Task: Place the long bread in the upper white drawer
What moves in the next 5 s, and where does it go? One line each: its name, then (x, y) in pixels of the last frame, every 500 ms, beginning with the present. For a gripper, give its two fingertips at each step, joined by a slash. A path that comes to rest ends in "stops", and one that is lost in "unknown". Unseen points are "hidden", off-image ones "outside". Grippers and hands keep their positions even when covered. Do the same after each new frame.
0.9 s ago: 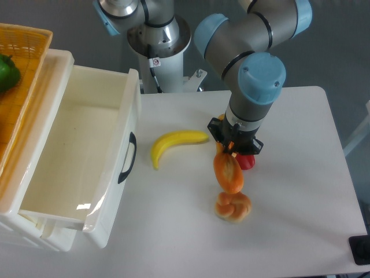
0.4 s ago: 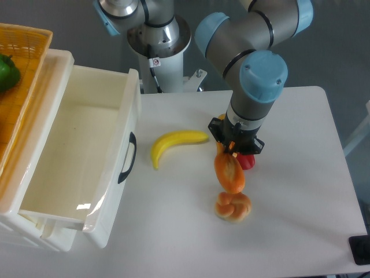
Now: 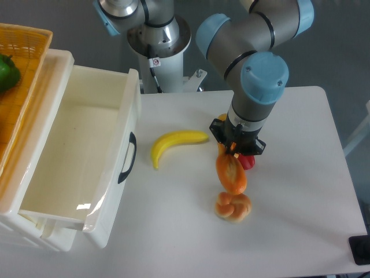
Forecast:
long orange bread: (230, 162) (229, 160) (219, 149) (205, 130) (187, 112) (171, 90) (154, 83) (136, 98) (117, 114) (102, 123) (79, 145)
gripper: (230, 150)/(230, 150) (230, 149)/(230, 149) (219, 136)/(219, 136) (203, 116)/(203, 116) (183, 104)/(183, 104) (165, 80)/(165, 80) (150, 76)/(150, 76) (131, 89)/(131, 89) (115, 105)/(115, 105) (103, 111)/(103, 111) (94, 121)/(92, 120)

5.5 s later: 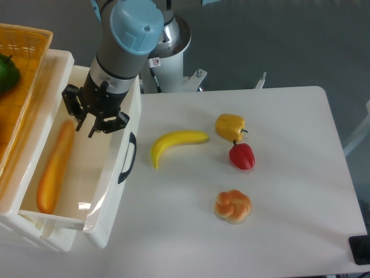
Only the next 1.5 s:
long orange bread: (55, 168) (61, 171) stops
gripper: (93, 135)/(78, 127) (97, 136)/(75, 124) (147, 138)/(121, 127) (202, 141)/(162, 129)

